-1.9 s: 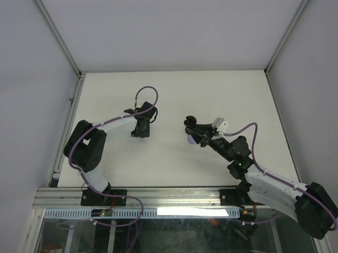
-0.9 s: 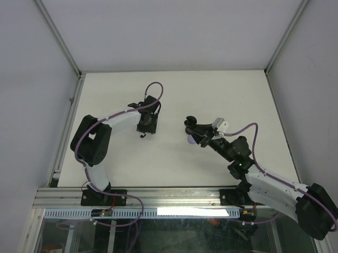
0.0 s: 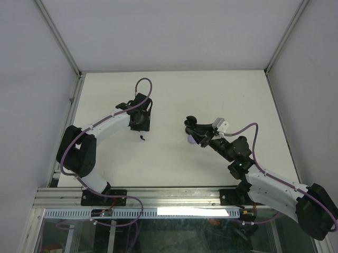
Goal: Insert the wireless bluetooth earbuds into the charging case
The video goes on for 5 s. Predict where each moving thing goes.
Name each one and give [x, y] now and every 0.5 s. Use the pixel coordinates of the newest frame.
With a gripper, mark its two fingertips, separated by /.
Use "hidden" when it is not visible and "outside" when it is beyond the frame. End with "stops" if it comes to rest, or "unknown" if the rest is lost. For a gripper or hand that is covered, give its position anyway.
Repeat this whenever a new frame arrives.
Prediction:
black earbud: [143, 138] [143, 138] [142, 138] [143, 136] [153, 126] [163, 129] hidden hidden hidden hidden hidden
black charging case: [190, 122] [190, 122] [189, 123] [189, 123] [187, 123] [183, 119] hidden [183, 118] stops
robot's left gripper: [140, 130]/[147, 131] [137, 135]/[143, 135] [139, 136]/[143, 137] [142, 135]/[144, 135] [150, 114]/[152, 115] [167, 108]/[170, 110] [181, 112]/[183, 114] [185, 113]/[187, 116] [186, 116]/[188, 118] [186, 118]/[187, 120] [183, 118]/[185, 120]
robot's right gripper: [187, 127]/[189, 124] [187, 127]/[189, 124] [186, 128]/[188, 125] [186, 128]/[188, 125] [184, 128]/[186, 126] [180, 125]/[182, 122] stops

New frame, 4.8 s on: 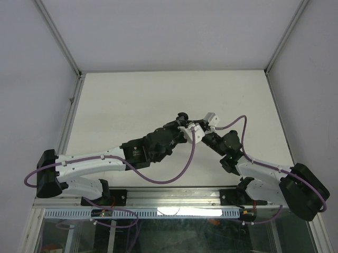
black charging case: [182, 118] [182, 118] [183, 118] [182, 117] [181, 117] [179, 118] [179, 118] [178, 117] [177, 118] [177, 122] [177, 125]
robot's left gripper: [184, 118]/[186, 121] [182, 120]/[183, 122] [179, 114]/[185, 125] [164, 101]/[177, 115] [159, 105]/[173, 118] [161, 108]/[174, 120] [164, 109]/[177, 122] [167, 109]/[180, 121] [167, 109]/[179, 120] [176, 115]/[182, 124] [176, 116]/[179, 128]
robot's right gripper: [179, 123]/[181, 120] [179, 123]/[181, 120] [179, 123]/[181, 121] [179, 123]/[181, 120] [178, 123]/[180, 120] [176, 124]/[178, 121] [176, 124]/[177, 121] [175, 124]/[177, 121] [174, 125]/[175, 122] [171, 126]/[172, 123] [171, 131]/[172, 128]

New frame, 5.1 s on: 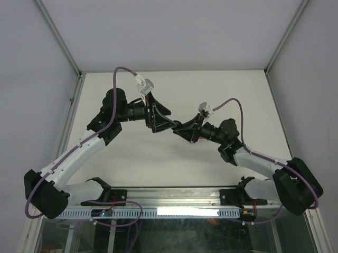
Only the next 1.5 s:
black charging case: [177, 125] [196, 127] [200, 135] [202, 138]
robot's left gripper: [171, 112]/[176, 123] [127, 111]/[143, 110] [113, 112]/[131, 110] [112, 110]/[130, 110]
robot's right gripper: [174, 130]/[175, 127] [198, 132]/[200, 132] [200, 143]/[202, 144] [199, 140]/[211, 144]

